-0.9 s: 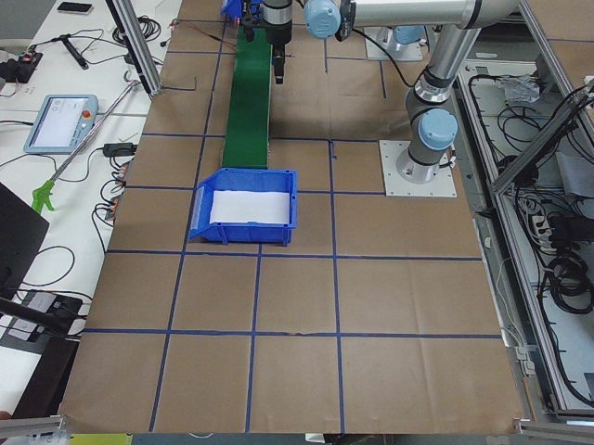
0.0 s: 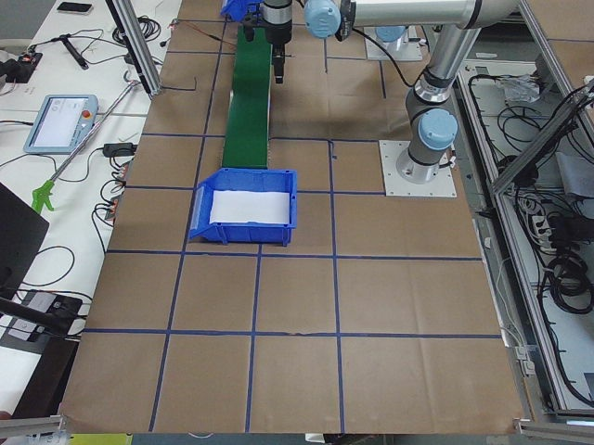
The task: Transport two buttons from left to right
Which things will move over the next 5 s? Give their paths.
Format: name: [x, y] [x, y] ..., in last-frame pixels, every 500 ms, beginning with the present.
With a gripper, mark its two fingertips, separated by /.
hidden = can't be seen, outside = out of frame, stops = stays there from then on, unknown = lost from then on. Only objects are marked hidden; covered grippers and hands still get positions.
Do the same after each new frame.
robot's right gripper: outside outside outside outside [255, 5]/[255, 0] [253, 2]/outside outside outside outside outside outside

